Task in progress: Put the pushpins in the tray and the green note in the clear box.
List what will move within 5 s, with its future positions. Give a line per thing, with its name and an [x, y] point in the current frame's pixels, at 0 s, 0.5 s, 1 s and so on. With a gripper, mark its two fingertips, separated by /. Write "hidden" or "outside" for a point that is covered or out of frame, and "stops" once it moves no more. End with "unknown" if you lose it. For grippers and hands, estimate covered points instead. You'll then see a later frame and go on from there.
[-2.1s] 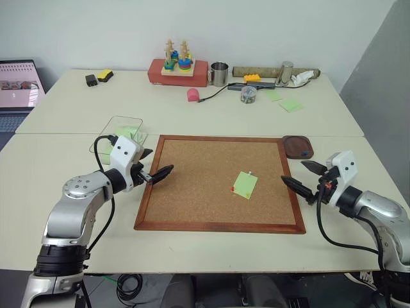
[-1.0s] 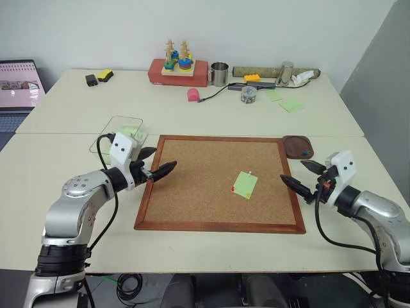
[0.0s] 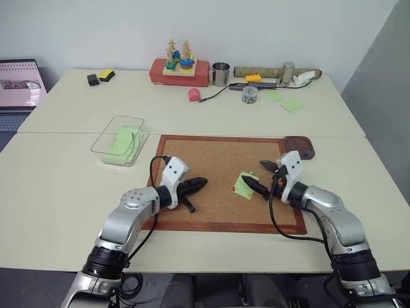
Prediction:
white pushpin: [251, 173] [252, 173] [250, 173] hidden hidden hidden [302, 139] stops
right gripper: [241, 176]/[259, 162] [240, 177]/[254, 166] [244, 173]/[248, 169] [253, 161]/[255, 158] [289, 135]/[291, 133] [291, 134]/[299, 129] [284, 137]/[299, 129] [254, 185]/[265, 167] [236, 201]/[244, 184] [237, 197]/[240, 189] [242, 182]/[243, 180]

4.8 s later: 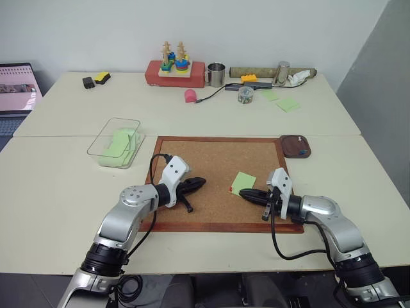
green note: [243, 185] [241, 184] [241, 184] [242, 184] [242, 184] [242, 184] [241, 184] [241, 183] [242, 174] [248, 172] [240, 167]
left gripper: [206, 181]/[205, 179] [206, 181]/[205, 179] [206, 181]/[205, 179] [206, 181]/[205, 179] [206, 181]/[205, 179] [206, 181]/[204, 179] [205, 181]/[204, 180] [205, 182]/[204, 180] [206, 181]/[205, 179] [214, 164]/[207, 162] [219, 158]/[211, 157]
right gripper: [239, 193]/[240, 191] [251, 168]/[252, 166] [275, 153]/[277, 150] [285, 141]/[297, 136] [265, 147]/[281, 136] [227, 188]/[238, 170] [222, 191]/[228, 180] [224, 187]/[226, 184] [226, 176]/[227, 173] [234, 184]/[234, 181] [226, 184]/[226, 181]

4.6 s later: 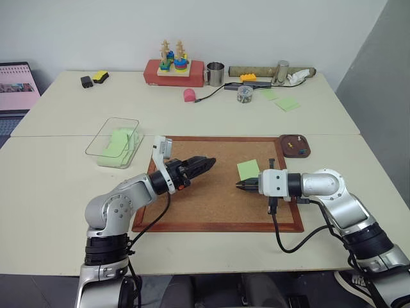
green note: [249, 172] [237, 166] [226, 159] [218, 156] [217, 157] [212, 155] [237, 156] [241, 160] [214, 131] hidden [123, 137]
left gripper: [216, 159]/[208, 158] [219, 158]/[212, 157] [223, 156]/[216, 156] [223, 156]/[219, 156] [219, 157]/[217, 157] [214, 151]/[212, 151] [240, 154]/[236, 151] [247, 157]/[241, 153] [218, 129]/[213, 127] [98, 110]/[95, 109] [107, 114]/[72, 119]
right gripper: [236, 186]/[236, 184] [224, 183]/[224, 180] [212, 180]/[212, 176] [206, 178]/[206, 174] [208, 177]/[209, 173] [246, 146]/[246, 142] [290, 135]/[290, 132] [294, 139]/[303, 135] [270, 130]/[286, 119] [211, 147]/[222, 123] [213, 147]/[224, 124]

